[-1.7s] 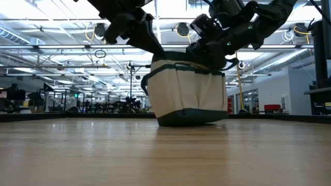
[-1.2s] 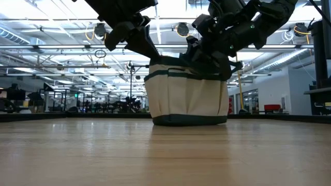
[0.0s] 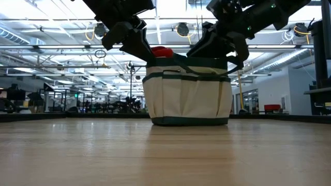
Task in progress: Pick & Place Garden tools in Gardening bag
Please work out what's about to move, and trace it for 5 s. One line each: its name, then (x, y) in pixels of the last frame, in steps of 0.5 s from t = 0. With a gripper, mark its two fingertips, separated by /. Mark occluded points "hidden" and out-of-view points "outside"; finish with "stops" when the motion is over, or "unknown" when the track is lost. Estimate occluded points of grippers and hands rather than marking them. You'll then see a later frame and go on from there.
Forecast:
robot's left gripper: (155, 60)/(154, 61) (151, 44)/(150, 48) (133, 9)/(132, 10) outside outside outside outside outside (61, 13)/(61, 13) (68, 21)/(68, 21) (76, 34)/(76, 34)
robot's right gripper: (190, 58)/(188, 56) (191, 41)/(191, 40) (197, 20)/(197, 20) (202, 8)/(202, 8) (213, 6)/(213, 6) (222, 4)/(222, 4) (234, 12)/(234, 12) (247, 19)/(247, 19) (253, 23)/(253, 23) (256, 25)/(256, 25) (259, 31)/(259, 31)

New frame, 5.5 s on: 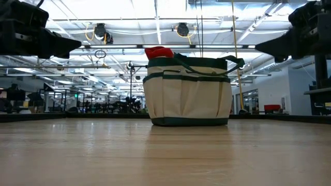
robot's left gripper: (81, 44)/(81, 44) (82, 51)/(81, 51) stops

